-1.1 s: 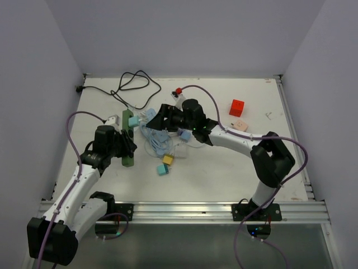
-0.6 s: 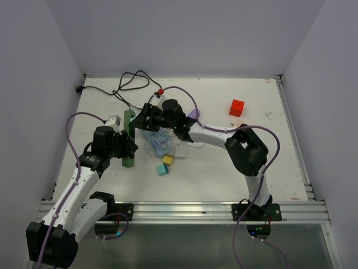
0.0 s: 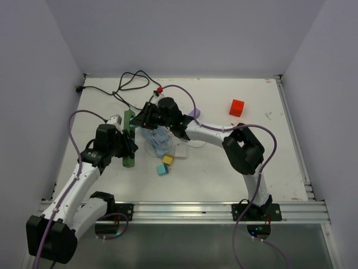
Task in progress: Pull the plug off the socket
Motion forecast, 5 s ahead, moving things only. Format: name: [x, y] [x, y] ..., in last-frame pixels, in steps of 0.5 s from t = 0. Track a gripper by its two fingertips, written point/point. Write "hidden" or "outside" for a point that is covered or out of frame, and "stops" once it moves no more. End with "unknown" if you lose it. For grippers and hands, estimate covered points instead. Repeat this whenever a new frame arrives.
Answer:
green power strip: [129, 138] [132, 136] [137, 137] [133, 138] [120, 137] [119, 131] [122, 128] [126, 133] stops
teal plug: [135, 122] [137, 120] [144, 121] [149, 120] [158, 121] [167, 132] [174, 143] [173, 144] [171, 144] stops
robot's left gripper: [130, 148]/[136, 147] [131, 146]/[137, 144] [137, 146]/[143, 145] [137, 147]/[142, 146] [122, 148]/[128, 145] [122, 135]/[128, 132] [124, 138]/[129, 135] [123, 137]/[135, 132] [116, 130]/[130, 124] [112, 129]/[127, 125] [115, 125]/[131, 122]
robot's right gripper: [131, 123]/[135, 124] [134, 119]/[138, 120] [143, 120]/[147, 121] [145, 121]/[148, 122] [151, 119]/[154, 120] [167, 131]/[170, 131] [171, 143]/[174, 143] [170, 145]/[173, 145] [167, 143]/[170, 143] [162, 138]/[172, 138] [171, 133]/[186, 130]

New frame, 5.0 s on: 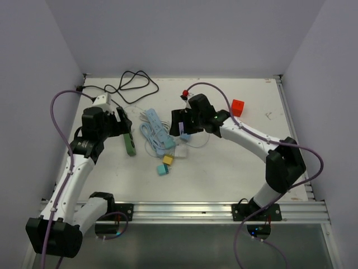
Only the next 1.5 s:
robot's right gripper: [171, 133]/[186, 130] [210, 130]/[230, 128] [228, 126]/[249, 127] [232, 127]/[253, 129]

